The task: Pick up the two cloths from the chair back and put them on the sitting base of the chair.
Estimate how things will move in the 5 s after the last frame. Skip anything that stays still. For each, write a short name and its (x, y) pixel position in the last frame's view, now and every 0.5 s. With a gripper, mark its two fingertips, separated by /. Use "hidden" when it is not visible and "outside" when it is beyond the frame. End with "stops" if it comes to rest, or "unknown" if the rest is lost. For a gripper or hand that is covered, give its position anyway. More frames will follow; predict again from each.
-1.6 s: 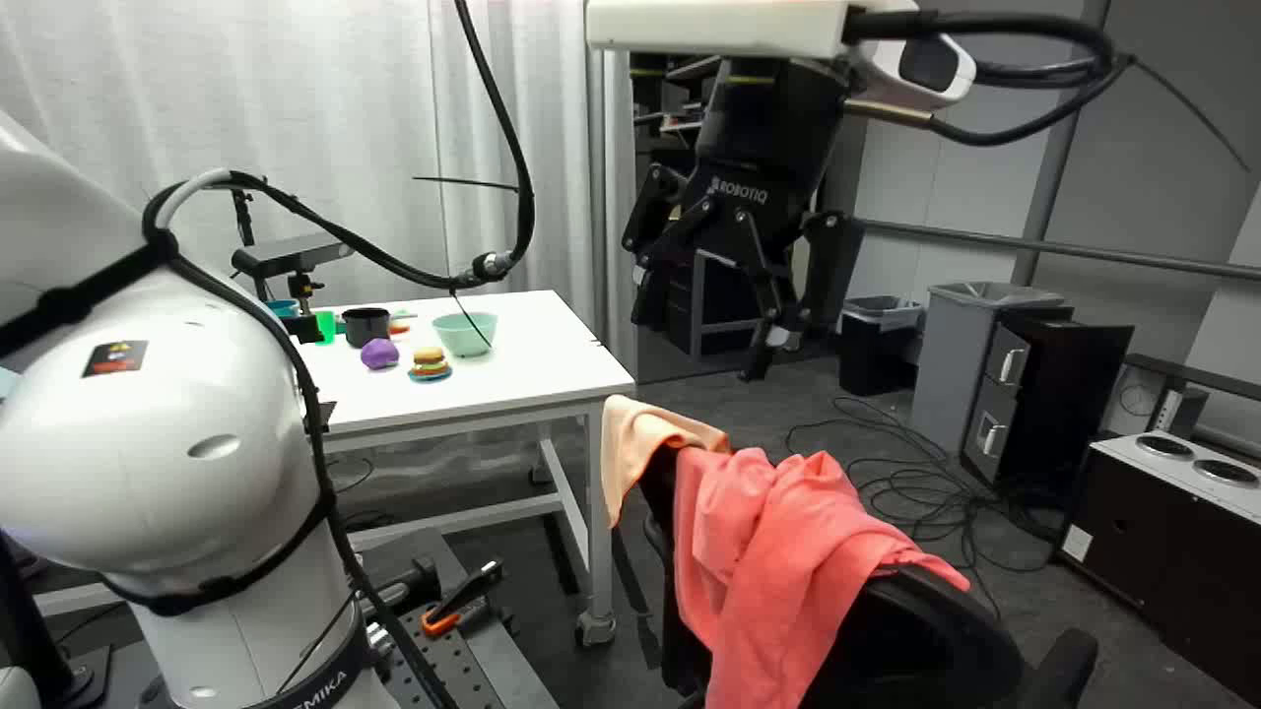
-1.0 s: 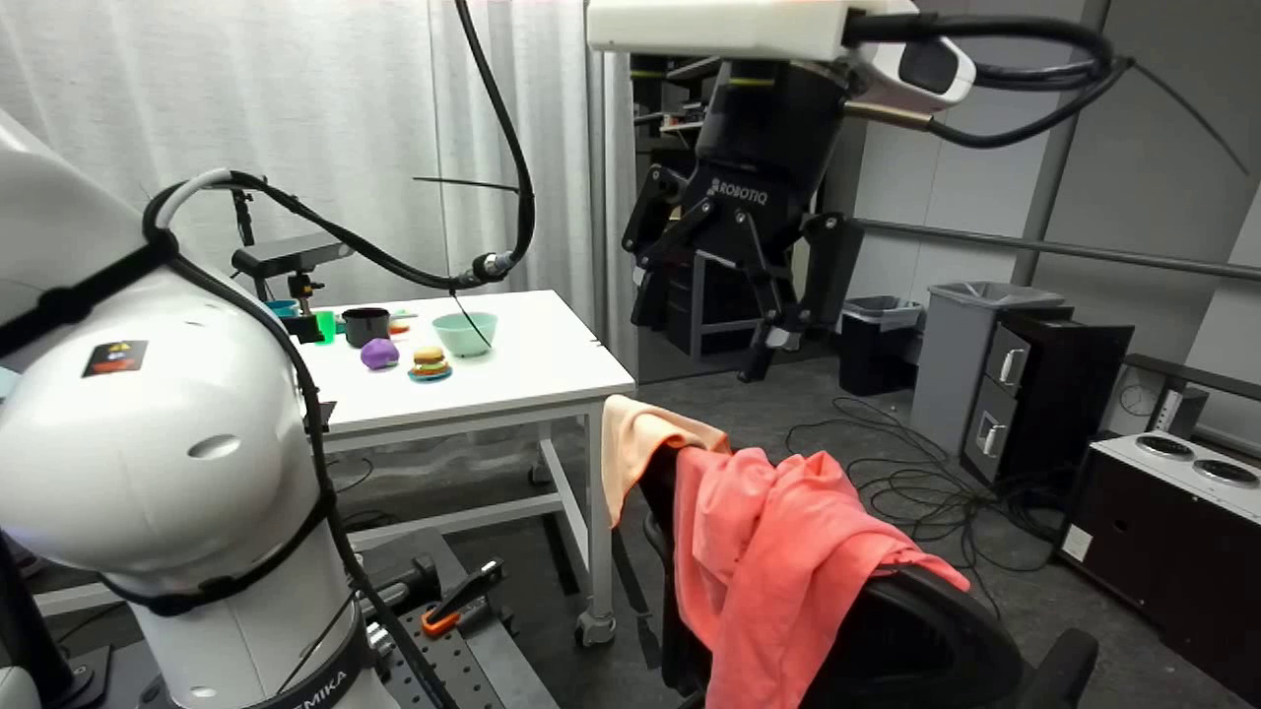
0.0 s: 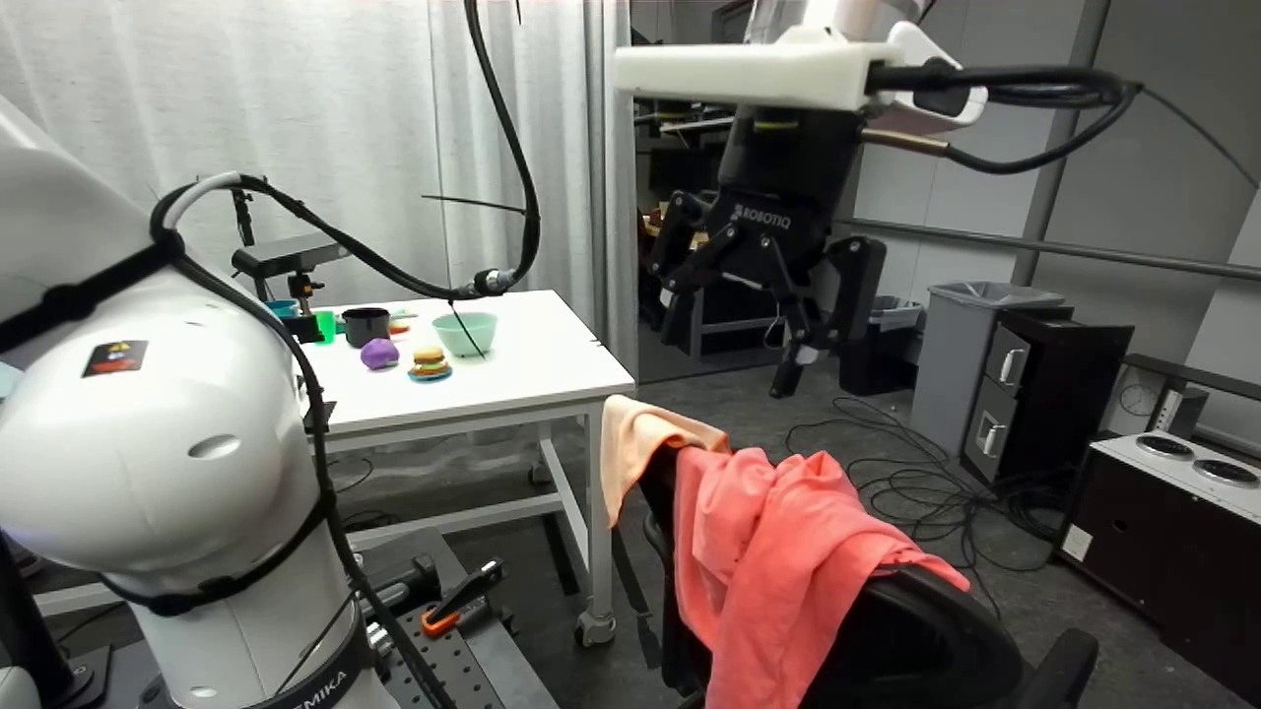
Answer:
coral red cloth: (786, 563) (786, 563) (786, 563) (786, 563) (786, 563) (793, 561) (801, 558) (854, 481) (915, 393) (975, 305) (988, 391)
gripper: (783, 397)/(680, 349) (853, 439)/(749, 399) (886, 462)/(789, 428) (887, 479)/(798, 444) (867, 506)/(786, 467) (857, 526)/(808, 500) (866, 507)/(859, 504) (917, 444)/(910, 441) (958, 303)/(951, 303) (1021, 152)/(1014, 153) (1074, 89)/(1057, 93)

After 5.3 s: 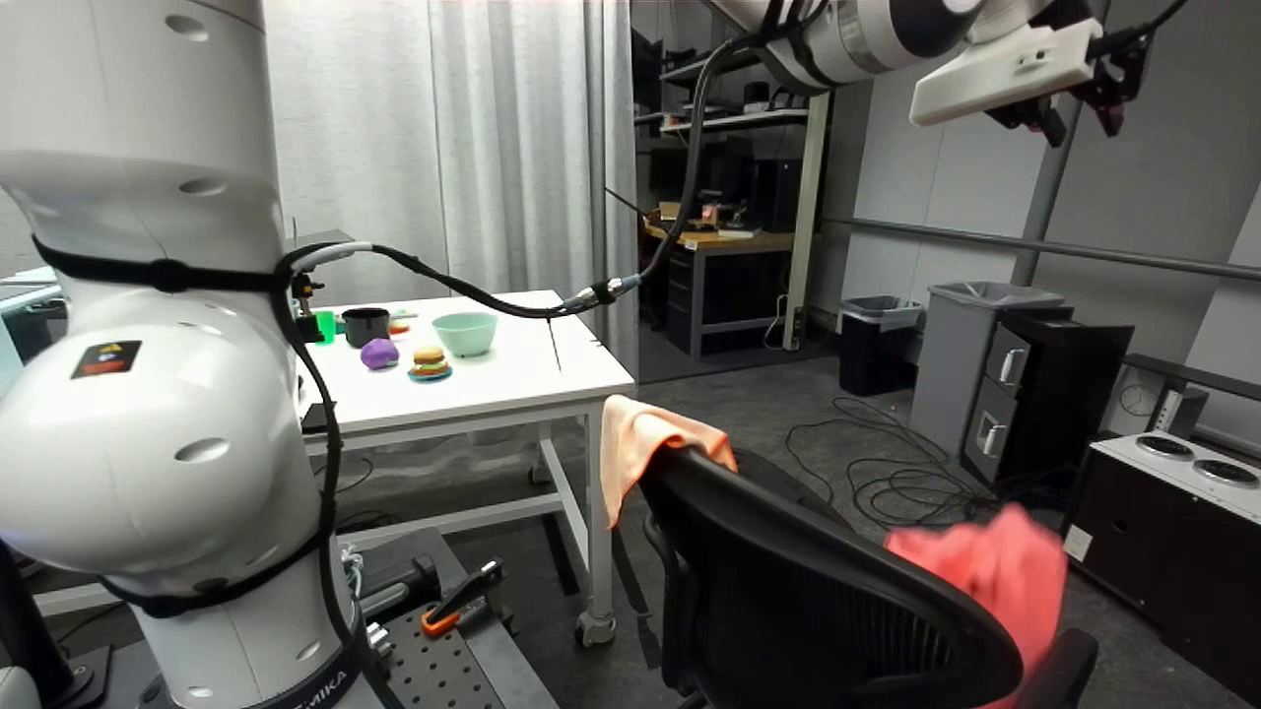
coral red cloth: (981, 595) (975, 669) (973, 683) stops
gripper: (1115, 127)/(1064, 138) (1124, 223)/(1022, 234) (1036, 298)/(943, 291) (1008, 311)/(917, 299) (1008, 312)/(917, 299) (965, 330)/(880, 315) (924, 319)/(843, 305) (856, 342)/(781, 326) (779, 384)/(713, 363) (734, 423)/(673, 396) (715, 442)/(660, 414)

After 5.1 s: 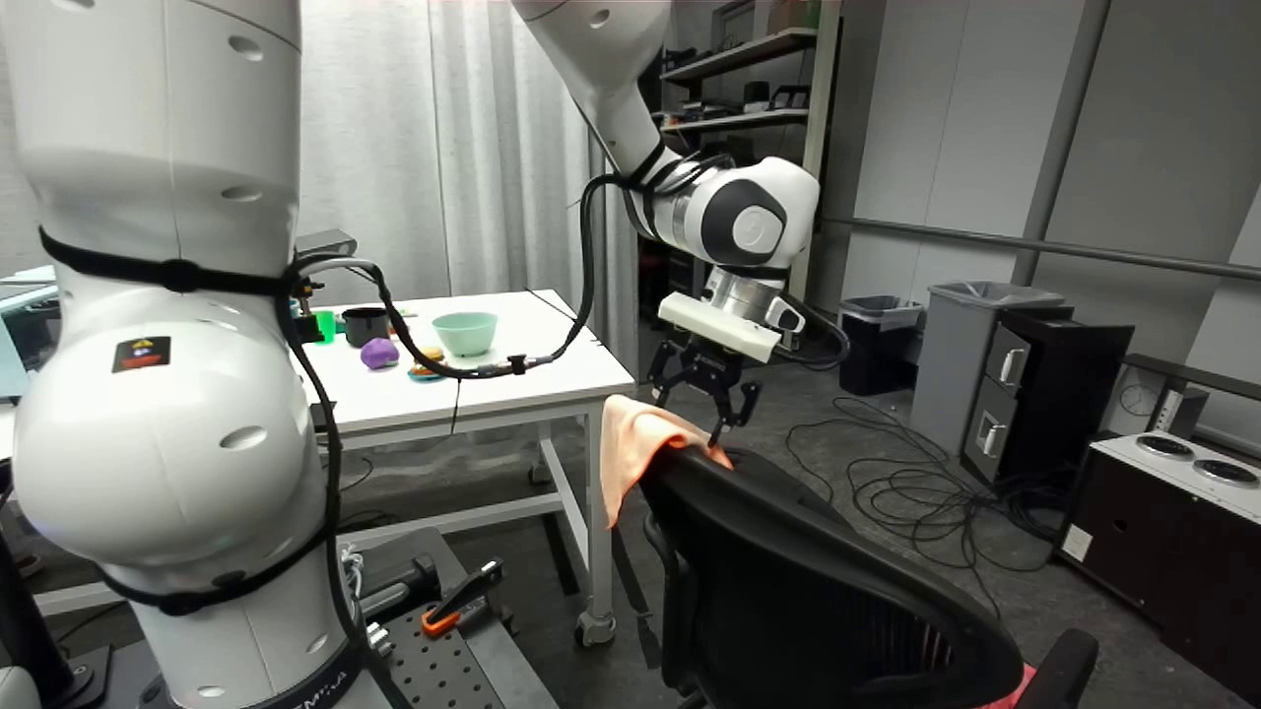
light orange cloth: (652, 445) (651, 445) (649, 445) (648, 445) (648, 445) (647, 445) (644, 444) (666, 437) (776, 414) (886, 391) hidden
gripper: (711, 444)/(659, 417) (699, 436)/(679, 425) (741, 380)/(740, 380) (750, 382)/(738, 377) (720, 421)/(678, 398) (694, 449)/(644, 414) (675, 448)/(651, 430) (695, 424)/(693, 423) (790, 359)/(789, 359) (903, 302)/(899, 302) (973, 301)/(927, 295)

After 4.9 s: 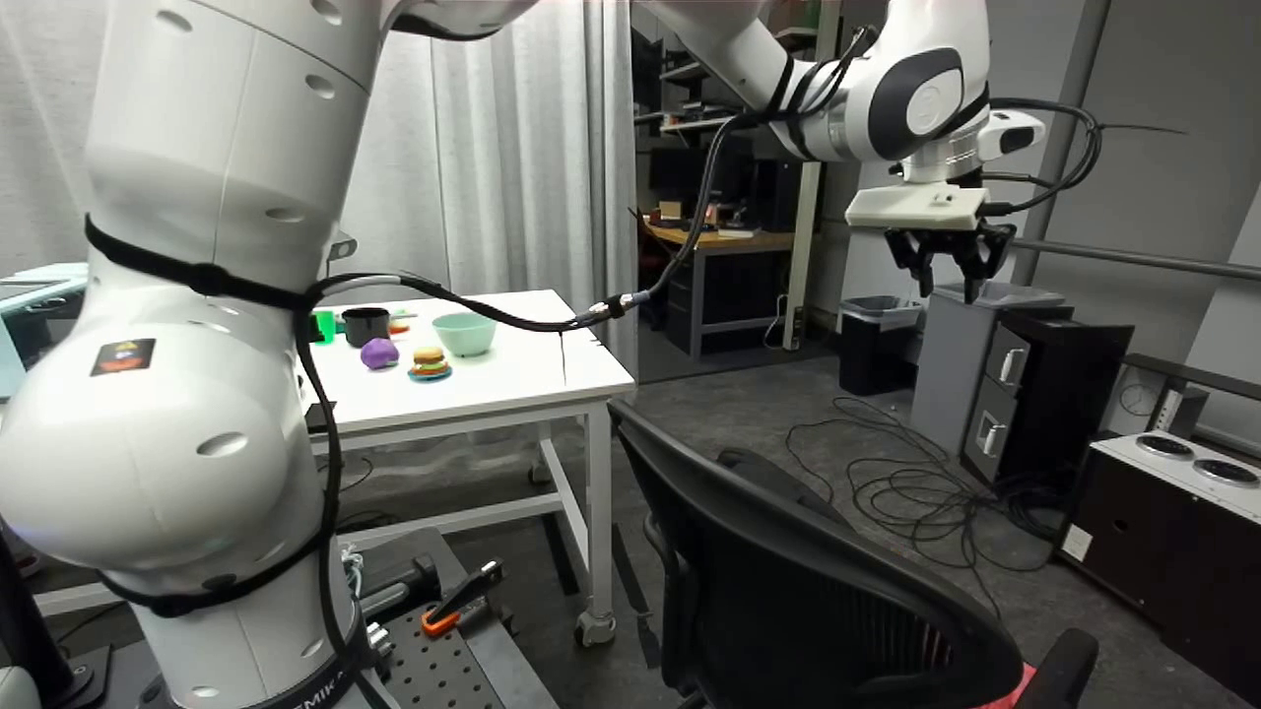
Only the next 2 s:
gripper: (971, 299)/(930, 294) (939, 305)/(873, 293) (894, 304)/(827, 292) (854, 297)/(786, 286) (854, 303)/(786, 291)

